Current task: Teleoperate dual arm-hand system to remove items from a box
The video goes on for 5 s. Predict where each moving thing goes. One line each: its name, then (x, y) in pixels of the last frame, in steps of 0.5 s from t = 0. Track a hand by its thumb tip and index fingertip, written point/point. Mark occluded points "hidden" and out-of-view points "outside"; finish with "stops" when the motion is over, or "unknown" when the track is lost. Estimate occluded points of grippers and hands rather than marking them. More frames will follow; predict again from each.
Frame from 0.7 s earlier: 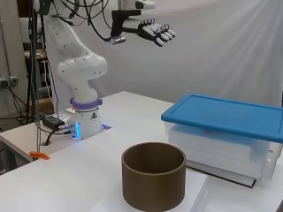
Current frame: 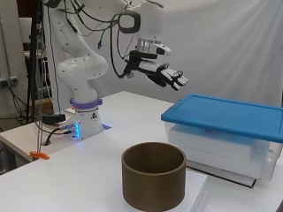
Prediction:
blue plastic lid: (231, 117) (231, 117) (231, 117) (233, 116) (247, 90) (226, 79) (164, 105) (139, 123) stops
red and white snack packet: hidden hidden hidden hidden hidden (218, 124) (218, 124) (218, 124) (218, 124) (217, 118) (215, 103)
five-fingered robot hand: (164, 86)/(187, 82) (168, 97)/(191, 94) (172, 103)/(197, 98) (175, 104)/(201, 101) (203, 63)/(225, 55) (210, 40)/(228, 31) (184, 51)/(204, 47) (191, 61)/(216, 62) (214, 92)/(235, 97) (213, 109)/(231, 111) (209, 99)/(228, 98)

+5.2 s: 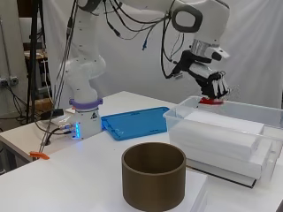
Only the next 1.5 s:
red and white snack packet: (214, 97) (197, 61) (178, 100) (161, 158)
five-fingered robot hand: (208, 95)/(227, 93) (189, 62)/(207, 55) (170, 102)/(185, 95) (175, 108)/(177, 134)

